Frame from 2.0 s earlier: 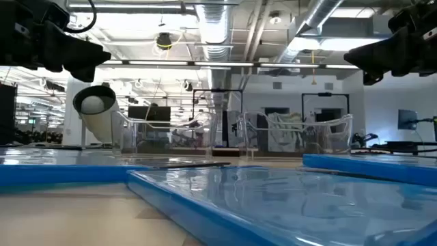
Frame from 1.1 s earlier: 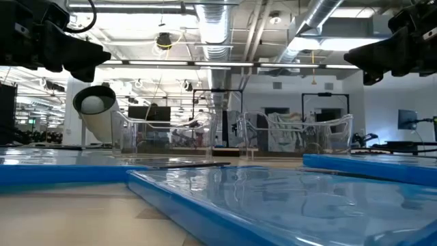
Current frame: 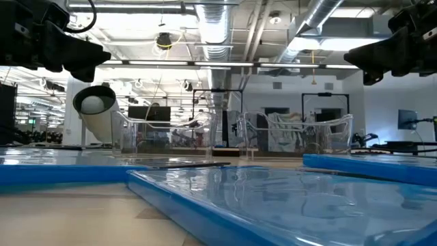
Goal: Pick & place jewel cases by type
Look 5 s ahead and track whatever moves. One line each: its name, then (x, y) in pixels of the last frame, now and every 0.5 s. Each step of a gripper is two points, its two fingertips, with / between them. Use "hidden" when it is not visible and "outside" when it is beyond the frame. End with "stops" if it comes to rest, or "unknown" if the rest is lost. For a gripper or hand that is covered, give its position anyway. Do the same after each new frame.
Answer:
robot's left gripper: (108, 56)/(101, 50) (108, 52)/(101, 44) (105, 20)/(97, 9) outside outside outside (32, 55)/outside outside outside outside outside
robot's right gripper: (349, 54)/(344, 58) (348, 53)/(344, 59) (350, 20)/(346, 27) outside outside outside outside (188, 10)/(186, 16) (162, 36)/(161, 43) stops

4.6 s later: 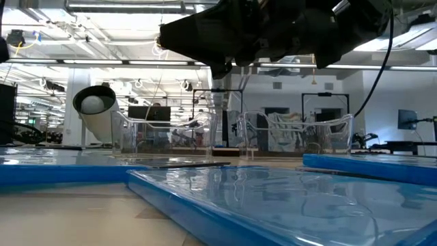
robot's right gripper: (162, 33)/(161, 39) (163, 38)/(162, 45) (164, 44)/(163, 51) (149, 86)/(150, 94) (115, 103)/(119, 110) (118, 108)/(122, 115) (119, 111)/(123, 118) (127, 122)/(131, 128) (130, 128)/(133, 130) (133, 130)/(134, 130) (143, 141)/(143, 141)

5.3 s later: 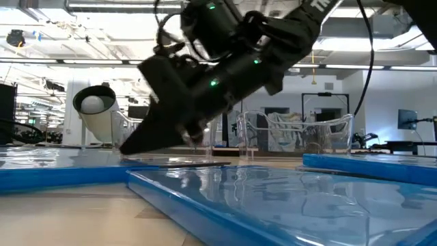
translucent blue disc case: (57, 168) (55, 164) (55, 160) (57, 146) (57, 131) (57, 117) (58, 102) (92, 71) (155, 67) (183, 45) (170, 40)
clear CD jewel case: (163, 165) (158, 165) (156, 165) stops
robot's left gripper: outside outside outside outside outside outside outside (45, 47)/(38, 54) (141, 49)/(139, 55) (175, 30)/(174, 34) (158, 24)/(158, 27)
robot's right gripper: (122, 154)/(122, 154) (114, 159)/(114, 159) (112, 160)/(112, 160) (112, 159)/(112, 159) (113, 141)/(113, 141) (141, 100)/(141, 100) (161, 105)/(161, 105) (207, 57)/(207, 57) (288, 32)/(288, 32) (339, 36)/(339, 36) (350, 31)/(350, 31)

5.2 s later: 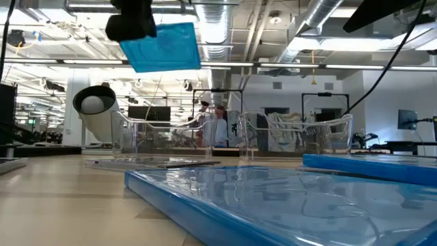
translucent blue disc case: (161, 48) (167, 76) (171, 92) (174, 107) (173, 113) (173, 116) (165, 127) (163, 132) (167, 136) (160, 155) (160, 155)
robot's left gripper: (152, 37)/(152, 40) (164, 64)/(164, 67) (178, 81)/(177, 84) (174, 93)/(174, 94) (173, 98)/(173, 99) (177, 99)/(177, 100) (169, 108)/(169, 110) (167, 116)/(166, 118) (167, 114)/(165, 119) (165, 117)/(163, 122) (176, 83)/(174, 84)
robot's right gripper: (346, 31)/(346, 31) (343, 31)/(343, 31) (343, 31)/(343, 31) (344, 32)/(344, 32) (344, 32)/(344, 32) (344, 32)/(344, 32) (344, 32)/(344, 32) (344, 32)/(344, 32) (344, 32)/(344, 32) (344, 32)/(344, 32) (355, 53)/(355, 53)

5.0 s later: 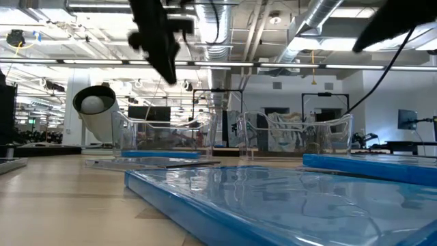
translucent blue disc case: (297, 205) (297, 205) (297, 205) (297, 205) (297, 205) (297, 205) (297, 205) (298, 199) (301, 188) (301, 189) (302, 200)
robot's left gripper: (176, 83)/(174, 84) (122, 36)/(111, 31) (85, 41)/(62, 27) (151, 82)/(125, 95) (178, 143)/(143, 183) (186, 159)/(153, 200) (203, 174)/(173, 211) (214, 147)/(195, 177) (212, 124)/(197, 152) (209, 100)/(196, 129) (209, 83)/(197, 113)
robot's right gripper: (355, 53)/(355, 53) (333, 76)/(333, 76) (301, 79)/(301, 79) (305, 79)/(305, 79) (301, 131)/(301, 131) (298, 137)/(298, 137) (301, 161)/(301, 161) (291, 180)/(291, 180) (289, 179)/(289, 179) (289, 178)/(289, 178) (298, 176)/(298, 176)

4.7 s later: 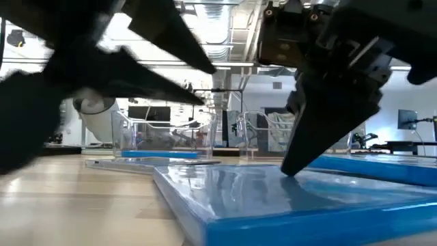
translucent blue disc case: (298, 201) (305, 199) (306, 199) (305, 199) (305, 199) (305, 199) (302, 199) (300, 200) (297, 200) (304, 179) (298, 142)
translucent blue disc case: (386, 167) (386, 167) (386, 167) (386, 167) (386, 167) (386, 167) (388, 167) (391, 166) stops
robot's left gripper: (213, 72)/(204, 100) (200, 93)/(186, 123) (178, 141)/(158, 170) (178, 144)/(157, 174) (176, 147)/(155, 176) (176, 147)/(155, 176) (179, 145)/(158, 175) (184, 140)/(163, 170) (190, 167)/(165, 198) (227, 145)/(210, 175) (225, 112)/(213, 140)
robot's right gripper: (290, 180)/(290, 180) (294, 136)/(294, 136) (333, 145)/(333, 145) (337, 179)/(337, 179) (334, 169)/(334, 169) (340, 169)/(340, 169) (341, 170)/(341, 170) (349, 197)/(349, 197) (346, 196)/(346, 196) (337, 194)/(337, 194) (333, 192)/(333, 192)

